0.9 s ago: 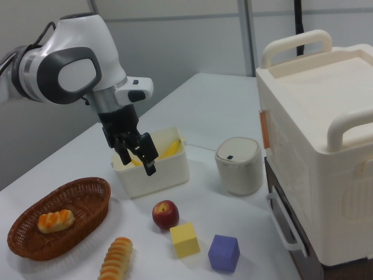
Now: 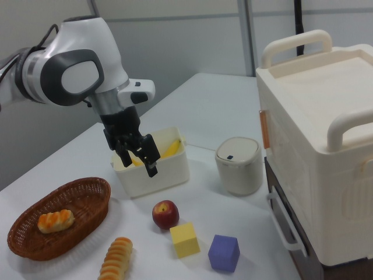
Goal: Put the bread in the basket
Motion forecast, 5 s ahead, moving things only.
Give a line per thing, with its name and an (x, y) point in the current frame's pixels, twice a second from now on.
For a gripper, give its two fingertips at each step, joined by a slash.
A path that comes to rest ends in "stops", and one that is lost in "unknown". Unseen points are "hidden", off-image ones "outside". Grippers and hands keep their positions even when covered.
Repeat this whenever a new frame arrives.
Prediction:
long ridged bread loaf: (115, 263) (115, 263) (115, 263) (115, 263) (115, 263) (115, 263) (115, 263) (115, 263) (116, 254) (115, 242) (92, 224)
gripper: (153, 174)/(130, 166) (164, 177)/(140, 169) (172, 191)/(146, 185) (172, 191)/(147, 184) (157, 203)/(132, 198) (131, 238)/(105, 233) (128, 252)/(102, 247) (129, 263)/(103, 259) (126, 267)/(108, 264) (126, 242)/(114, 241) (101, 205)/(90, 204)

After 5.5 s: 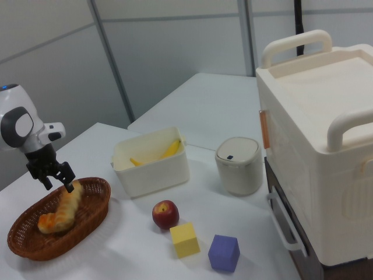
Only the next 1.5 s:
long ridged bread loaf: (68, 205) (85, 204) stops
gripper: (71, 190)/(52, 188) (92, 179)/(72, 175) (155, 171)/(134, 165) (172, 179)/(150, 169)

